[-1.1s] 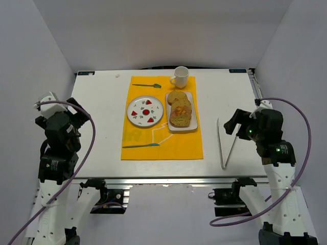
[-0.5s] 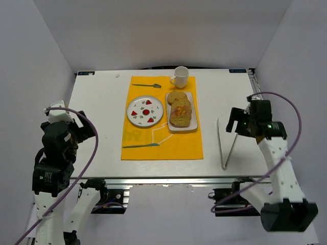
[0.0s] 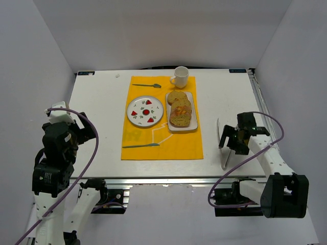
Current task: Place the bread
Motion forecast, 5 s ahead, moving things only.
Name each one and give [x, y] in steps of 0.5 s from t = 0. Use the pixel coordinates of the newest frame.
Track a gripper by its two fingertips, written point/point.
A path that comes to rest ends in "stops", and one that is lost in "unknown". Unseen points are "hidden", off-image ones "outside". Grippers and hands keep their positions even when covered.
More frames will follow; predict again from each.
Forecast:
metal tongs: [226, 143] [226, 143] [223, 141] [224, 127] [218, 118] [205, 118] [203, 122] [201, 126] [201, 129] [201, 129] [193, 122]
bread slice: [180, 119] [180, 119] [180, 119] [180, 119] [180, 119] [180, 119] [180, 119] [180, 119] [180, 119] [179, 118] [169, 113]
robot's right gripper: [220, 147]/[236, 152] [217, 151]/[232, 155] [218, 148]/[228, 150] [225, 125]/[235, 127] [215, 124]/[224, 123] [202, 125]/[209, 123] [204, 126]/[211, 123] [201, 133]/[208, 129] [201, 136]/[207, 132] [202, 137]/[205, 136] [199, 127]/[203, 126]

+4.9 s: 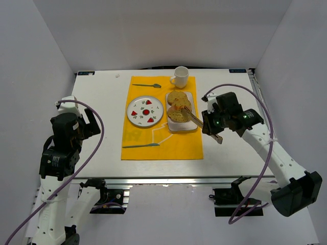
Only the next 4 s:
metal tongs: [202, 125] [173, 117] [166, 119] [166, 118] [163, 113] [191, 95] [234, 127] [227, 138] [227, 139]
bread slice: [178, 114] [148, 110] [144, 115] [143, 116] stops
robot's right gripper: [203, 131]/[206, 129] [172, 123]/[175, 122] [165, 124]/[168, 123] [164, 124]/[169, 123] [163, 119]/[170, 118] [189, 99]/[198, 98] [227, 134]/[236, 137] [221, 144]/[233, 147] [221, 131]/[237, 137]

